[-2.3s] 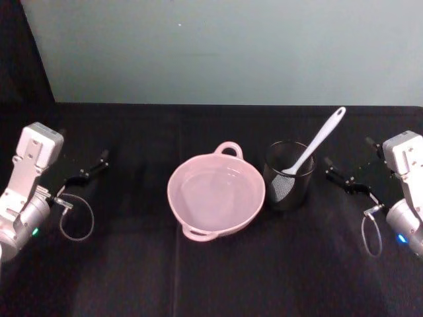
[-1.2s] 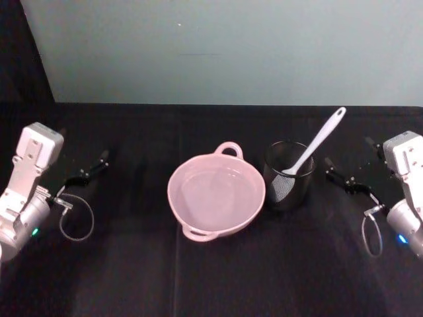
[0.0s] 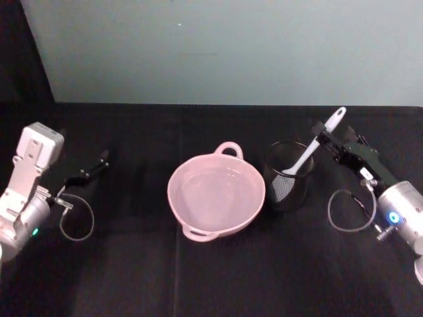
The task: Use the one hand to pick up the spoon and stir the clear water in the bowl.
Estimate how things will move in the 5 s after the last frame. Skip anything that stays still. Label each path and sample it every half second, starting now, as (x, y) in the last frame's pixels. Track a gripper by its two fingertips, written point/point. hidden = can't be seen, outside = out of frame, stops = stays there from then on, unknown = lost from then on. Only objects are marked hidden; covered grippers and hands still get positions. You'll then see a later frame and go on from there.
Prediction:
white silicone spoon: (307, 155) (307, 155) (306, 155) (303, 151) (302, 130) (295, 103) (290, 90) (290, 89) (262, 115) (226, 148) (203, 160)
robot's right gripper: (316, 128)/(344, 131) (320, 118)/(340, 123) (334, 114)/(341, 116) (330, 110)/(333, 111) (319, 82)/(323, 81) (305, 50)/(309, 48) (296, 35)/(300, 33) (297, 36)/(301, 34) (256, 58)/(260, 55) (213, 101)/(217, 98) (195, 124)/(198, 120)

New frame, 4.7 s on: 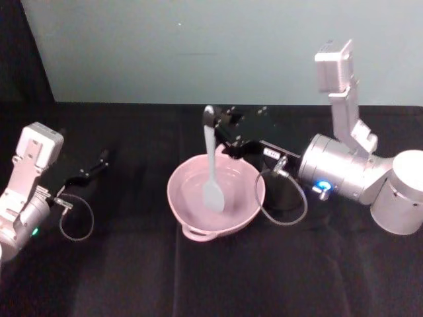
white silicone spoon: (212, 161) (198, 160) (218, 153) (239, 145) (223, 165) (192, 160) (214, 153) (237, 145) (211, 158) (192, 151) (209, 136)
robot's right gripper: (205, 119)/(208, 115) (190, 118)/(194, 115) (201, 97)/(204, 95) (235, 104)/(238, 101) (219, 124)/(222, 120) (184, 119)/(187, 116) (196, 101)/(200, 98) (231, 104)/(235, 101) (209, 119)/(213, 116) (178, 110)/(182, 106) (202, 92)/(205, 89)

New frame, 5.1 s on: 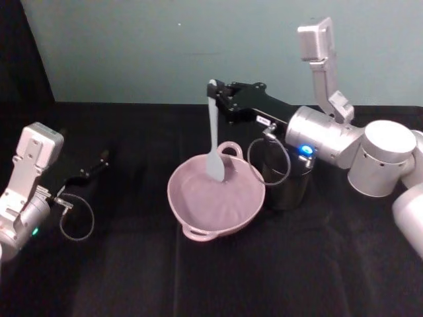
white silicone spoon: (214, 133) (236, 146) (201, 162) (198, 146) (203, 139) (222, 150) (217, 159) (194, 156) (205, 143) (235, 145) (225, 158)
robot's right gripper: (209, 90)/(213, 88) (234, 103)/(237, 101) (193, 120)/(196, 117) (173, 104)/(176, 101) (209, 89)/(212, 87) (239, 103)/(242, 101) (212, 120)/(215, 117) (177, 115)/(180, 112) (198, 98)/(201, 95) (236, 104)/(240, 101) (221, 118)/(225, 115)

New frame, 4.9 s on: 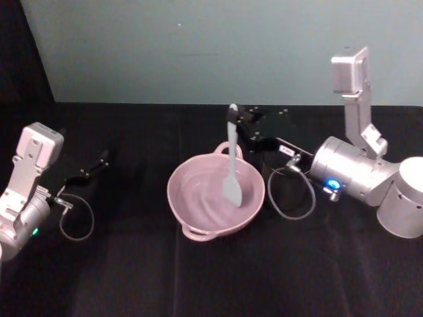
white silicone spoon: (233, 157) (194, 162) (196, 162) (207, 161) (219, 160) (205, 157) (192, 153) (215, 145) (220, 125) (227, 97) (257, 70)
robot's right gripper: (228, 115)/(232, 112) (181, 125)/(185, 122) (179, 107)/(182, 104) (218, 102)/(221, 100) (222, 118)/(226, 115) (190, 131)/(193, 128) (183, 112)/(186, 109) (215, 104)/(219, 101) (217, 87)/(221, 84) (225, 53)/(229, 49) (258, 15)/(262, 11)

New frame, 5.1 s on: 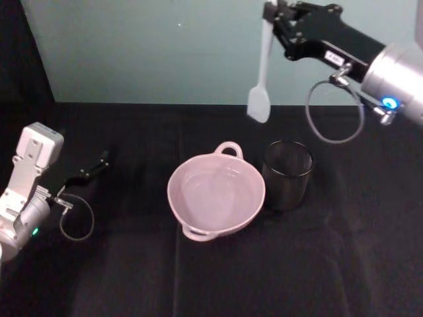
white silicone spoon: (264, 64) (286, 82) (302, 103) (295, 130) (295, 146) (298, 153) (303, 156) (307, 157) stops
robot's right gripper: (266, 11)/(271, 8) (305, 10)/(310, 7) (310, 54)/(314, 52) (308, 85)/(311, 84) (313, 101)/(316, 101) (317, 109)/(320, 109) (321, 117)/(332, 117) (318, 128)/(342, 128) (341, 157)/(376, 151) (348, 161)/(387, 149) (329, 148)/(366, 133)

